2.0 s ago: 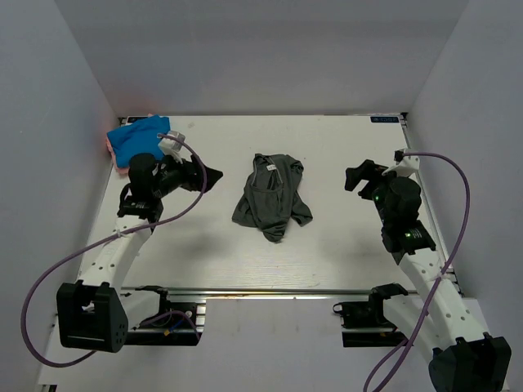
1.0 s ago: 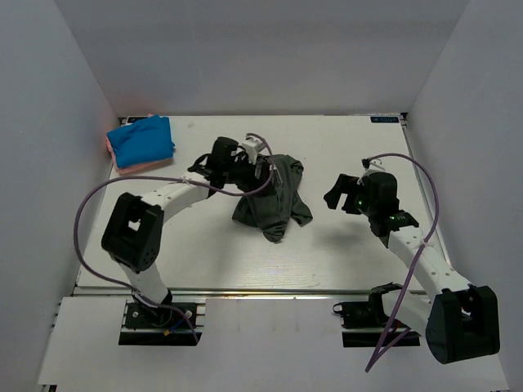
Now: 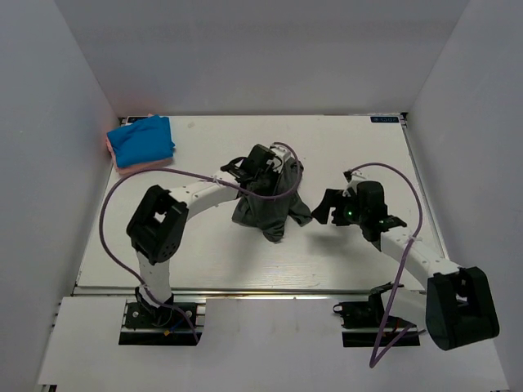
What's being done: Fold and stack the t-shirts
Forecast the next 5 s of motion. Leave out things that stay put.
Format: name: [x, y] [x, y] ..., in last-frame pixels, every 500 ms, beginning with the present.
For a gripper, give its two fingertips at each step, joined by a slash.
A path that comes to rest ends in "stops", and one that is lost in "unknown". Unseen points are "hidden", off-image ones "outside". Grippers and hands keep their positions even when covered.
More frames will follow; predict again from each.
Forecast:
dark grey t-shirt: [272, 196] [271, 195] [272, 195] [283, 191] [301, 172] [310, 176] [301, 202] [291, 190] [292, 183] stops
robot's left gripper: [277, 195]/[277, 195] [270, 177]/[270, 177] [259, 174]/[259, 174] [226, 150]/[226, 150] [172, 134]/[172, 134] [147, 136]/[147, 136] [199, 160]/[199, 160] [209, 155]/[209, 155] [198, 150]/[220, 147] [193, 173]/[217, 170] [194, 206]/[216, 202]
robot's right gripper: [312, 213]/[331, 213] [297, 216]/[312, 214] [304, 210]/[304, 210] [360, 160]/[360, 160] [442, 148]/[442, 148] [477, 143]/[477, 143] [394, 136]/[394, 136] [371, 141]/[371, 141] [354, 136]/[376, 142] [353, 169]/[377, 178] [345, 210]/[368, 220]

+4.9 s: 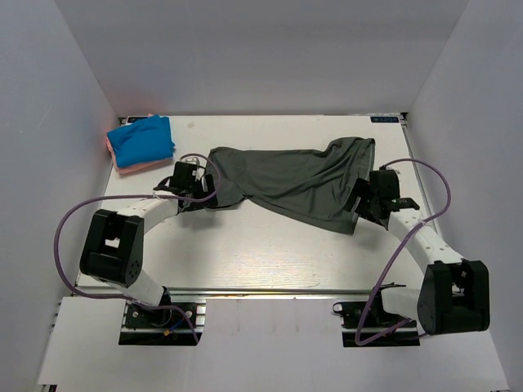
dark grey t-shirt: [294, 181] [294, 181] [294, 181] [295, 181] [299, 181] [290, 175] [272, 165] [261, 174] [260, 211] [268, 238] [271, 223]
robot's left gripper: [192, 206]/[215, 202] [203, 202]/[214, 200] [212, 201]/[212, 201] [213, 201]/[213, 201] [212, 202]/[212, 202] [199, 156]/[199, 156] [143, 99]/[143, 99] [73, 107]/[73, 107] [112, 113]/[112, 113] [206, 149]/[206, 149] [222, 143]/[222, 143]
robot's right gripper: [348, 207]/[372, 217] [340, 213]/[361, 222] [336, 214]/[354, 221] [342, 216]/[345, 217] [350, 220]/[350, 220] [367, 180]/[367, 180] [407, 130]/[407, 130] [434, 153]/[434, 153] [423, 162]/[423, 162] [357, 192]/[357, 192] [351, 172]/[352, 173]

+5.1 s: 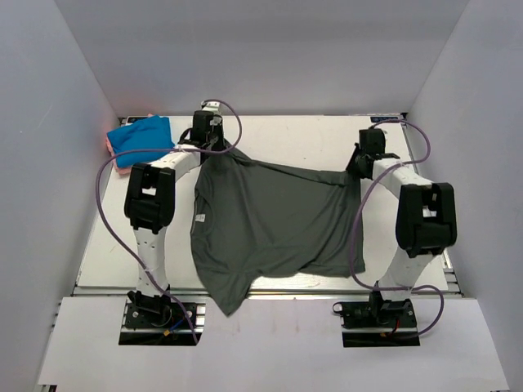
dark grey t-shirt: [271, 221] [271, 216] [271, 216] [272, 215] [273, 213] [273, 212] [273, 212] [273, 212] [274, 212] [275, 204] [276, 195]
robot's left gripper: [222, 141]/[222, 141] [204, 145]/[226, 142] [217, 177]/[237, 175] [219, 184]/[239, 182] [218, 185]/[238, 183] [217, 186]/[237, 184] [201, 174]/[224, 171] [197, 203]/[218, 201] [205, 214]/[222, 213] [220, 193]/[220, 193] [209, 190]/[228, 186]
robot's right gripper: [350, 170]/[353, 172] [344, 166]/[365, 175] [335, 178]/[352, 185] [331, 178]/[348, 185] [332, 151]/[347, 160] [330, 136]/[343, 146] [343, 167]/[364, 178] [348, 220]/[368, 232] [351, 244]/[367, 255] [357, 229]/[357, 229] [356, 220]/[370, 228]

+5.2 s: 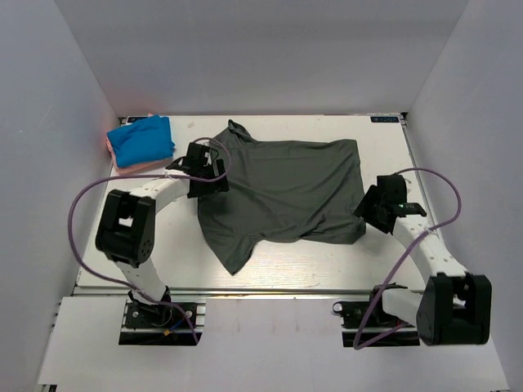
dark grey t-shirt: [276, 191] [276, 191] [276, 191] [277, 192] [279, 197] [283, 203] [287, 207] [289, 207] [290, 202] stops
robot's left gripper: [203, 194]/[226, 189] [214, 219]/[236, 219] [225, 256]/[245, 260] [226, 260]/[240, 263] [229, 261]/[229, 261] [220, 262]/[220, 262] [212, 261]/[212, 261] [226, 230]/[226, 230] [231, 192]/[231, 192] [224, 179]/[242, 185] [213, 171]/[238, 175]
robot's right gripper: [358, 214]/[374, 224] [358, 230]/[369, 236] [357, 238]/[357, 238] [360, 239]/[360, 239] [362, 242]/[362, 242] [368, 255]/[368, 255] [383, 253]/[383, 253] [376, 243]/[376, 243] [377, 218]/[377, 218] [373, 206]/[377, 208] [363, 193]/[387, 203]

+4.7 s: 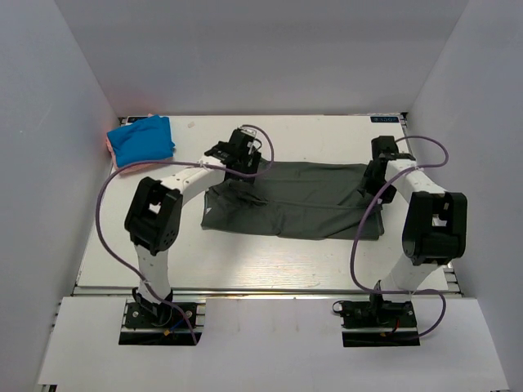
dark grey t-shirt: [289, 198] [289, 198] [289, 198] [287, 208] stops
robot's left gripper: [223, 170]/[246, 176] [213, 182]/[238, 185] [222, 217]/[245, 218] [203, 236]/[227, 235] [220, 209]/[243, 210] [232, 219]/[253, 222] [235, 213]/[257, 215] [244, 197]/[265, 199] [252, 191]/[272, 194] [245, 181]/[266, 185] [237, 204]/[258, 208]
robot's right gripper: [366, 196]/[382, 202] [357, 205]/[381, 216] [346, 217]/[367, 229] [349, 223]/[368, 236] [351, 223]/[372, 236] [351, 220]/[373, 233] [353, 220]/[374, 233] stops

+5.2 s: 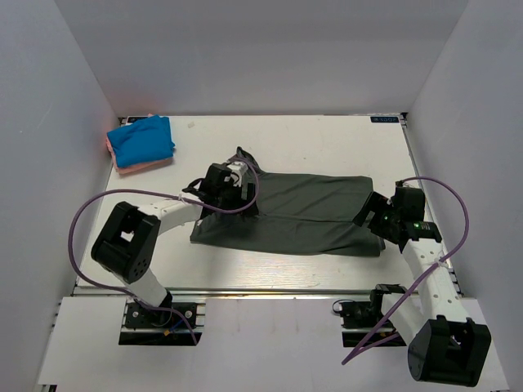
robot's left gripper: [237, 209]/[258, 212] [244, 203]/[264, 206] [252, 190]/[272, 193] [236, 157]/[259, 162] [230, 154]/[251, 155] [244, 145]/[257, 145] [252, 147]/[252, 147] [249, 149]/[249, 149] [248, 151]/[248, 151] [239, 151]/[239, 151] [226, 193]/[226, 193]
robot's right gripper: [355, 220]/[377, 231] [355, 220]/[377, 231] [355, 219]/[378, 231] [360, 204]/[383, 216] [360, 190]/[382, 202] [360, 192]/[382, 204] [361, 186]/[383, 198] [360, 167]/[378, 176] [370, 178]/[370, 178] [373, 179]/[373, 179] [374, 183]/[374, 183]

